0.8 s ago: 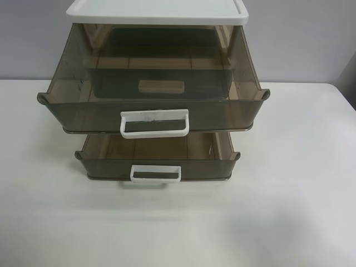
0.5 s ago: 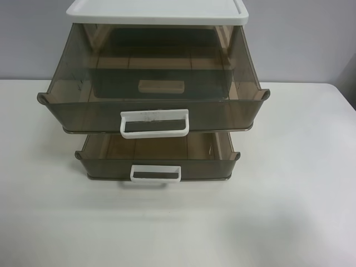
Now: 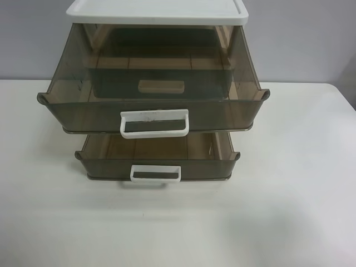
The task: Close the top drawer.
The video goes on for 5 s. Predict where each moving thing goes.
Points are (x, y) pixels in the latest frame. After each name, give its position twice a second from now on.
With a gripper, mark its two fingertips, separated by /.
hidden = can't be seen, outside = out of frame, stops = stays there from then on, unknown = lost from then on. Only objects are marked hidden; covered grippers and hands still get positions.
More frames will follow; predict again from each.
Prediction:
smoky translucent drawer with white handle: (154, 81) (154, 81) (154, 81) (154, 81) (154, 78) (155, 69) (156, 60) (157, 50) (158, 44) stops
black robot gripper: outside outside outside (105, 260)/(120, 263) (109, 252)/(120, 254) (111, 208)/(122, 211) (113, 165)/(123, 168) (124, 124)/(131, 128) (138, 96)/(144, 98) (142, 84)/(147, 87) outside

